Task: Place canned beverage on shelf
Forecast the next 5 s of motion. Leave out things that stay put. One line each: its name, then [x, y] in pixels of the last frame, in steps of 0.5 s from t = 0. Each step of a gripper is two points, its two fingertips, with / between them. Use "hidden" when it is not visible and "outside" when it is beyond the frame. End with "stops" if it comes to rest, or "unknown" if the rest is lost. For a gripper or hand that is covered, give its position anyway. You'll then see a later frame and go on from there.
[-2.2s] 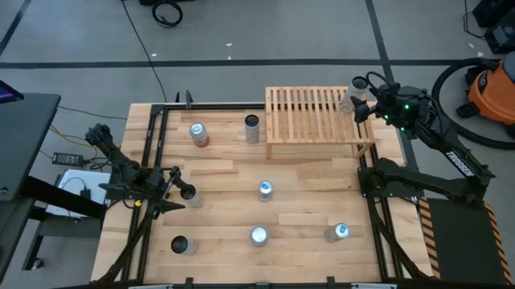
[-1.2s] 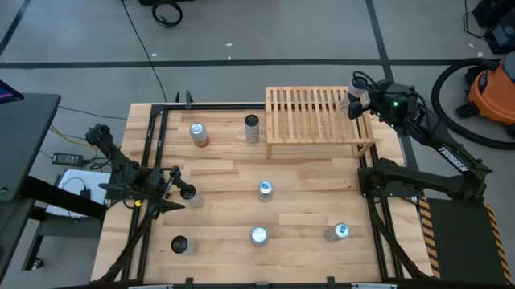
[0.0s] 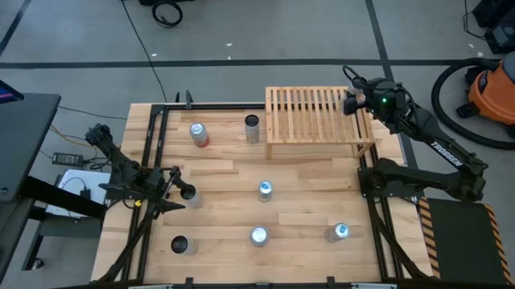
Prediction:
robot's right gripper: [347, 91]/[368, 86] [348, 90]/[367, 85] [347, 90]/[366, 85] [354, 88]/[368, 84] [353, 88]/[367, 84] [355, 85]/[369, 81] [353, 85]/[369, 79] [346, 87]/[365, 80] stops

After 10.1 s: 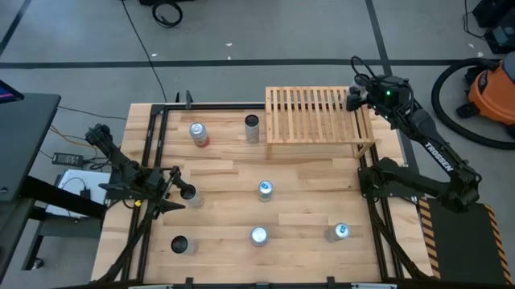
robot's right gripper: [350, 88]/[366, 84] [352, 84]/[369, 80] [358, 77]/[376, 72] [356, 76]/[373, 69] [357, 76]/[375, 73] [353, 84]/[369, 81] [341, 91]/[355, 86] [330, 83]/[344, 75] [339, 82]/[355, 76] [349, 83]/[367, 80] [351, 84]/[369, 83]

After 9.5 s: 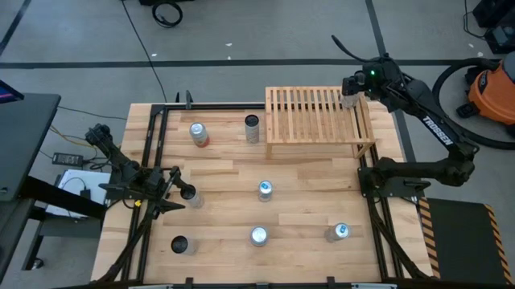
robot's right gripper: [351, 80]/[370, 79] [353, 81]/[372, 80] [352, 82]/[369, 82] [352, 81]/[369, 81] [353, 81]/[370, 81] [350, 86]/[367, 87] [346, 89]/[362, 89] [347, 87]/[364, 87] [350, 85]/[367, 85] [353, 85]/[370, 85] [350, 100]/[363, 95]

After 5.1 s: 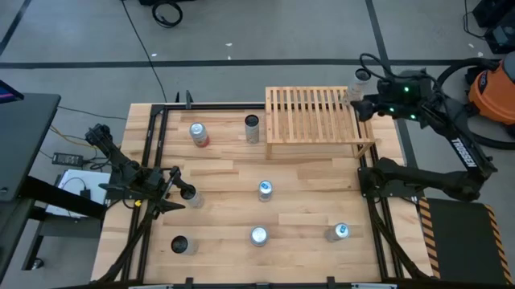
robot's left gripper: [194, 190]/[185, 207] [194, 190]/[185, 207] [194, 191]/[185, 207] [194, 191]/[185, 206] [192, 190]/[183, 205] [187, 184]/[177, 201] [178, 198]/[162, 215] [168, 207]/[148, 222] [164, 209]/[143, 224] [186, 200]/[172, 220] [185, 200]/[171, 219]
robot's right gripper: [350, 103]/[363, 98] [351, 107]/[362, 103] [347, 114]/[357, 108] [344, 125]/[349, 116] [337, 133]/[337, 122] [320, 146]/[316, 135] [297, 167]/[295, 151] [280, 181]/[279, 163] [270, 186]/[271, 168] [268, 189]/[269, 172] [267, 195]/[269, 177]

